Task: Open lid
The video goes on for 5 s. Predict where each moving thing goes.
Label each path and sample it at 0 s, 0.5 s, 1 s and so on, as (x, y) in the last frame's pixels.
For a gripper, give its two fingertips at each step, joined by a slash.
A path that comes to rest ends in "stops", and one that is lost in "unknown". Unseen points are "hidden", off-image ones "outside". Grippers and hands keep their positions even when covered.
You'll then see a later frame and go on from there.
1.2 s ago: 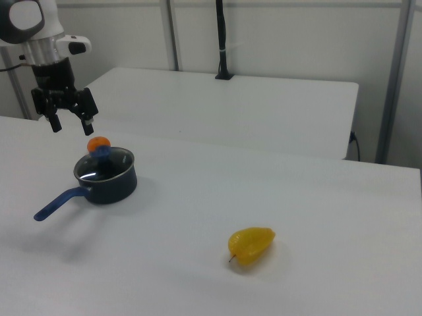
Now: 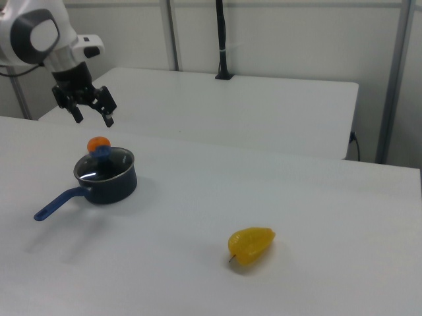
glass lid with blue knob: (104, 164) (104, 164) (104, 164) (104, 164) (105, 164) (121, 172) (144, 185) (168, 198) (180, 199) (189, 197) (191, 196)
black two-finger gripper: (79, 121)/(109, 125) (82, 139)/(109, 144) (86, 148)/(109, 152) (92, 152)/(108, 155) (93, 153)/(107, 155) (108, 161)/(123, 164) (132, 174)/(147, 177) (156, 186)/(172, 191) (169, 186)/(185, 191) (178, 183)/(195, 189) (167, 173)/(187, 180)

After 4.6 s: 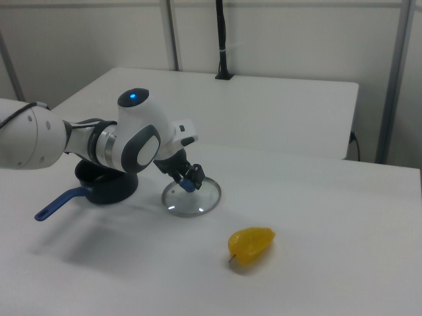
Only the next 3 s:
black two-finger gripper: (181, 182)/(197, 188) (163, 171)/(184, 178) (145, 159)/(172, 167) (83, 137)/(114, 143) (72, 135)/(103, 141) stops

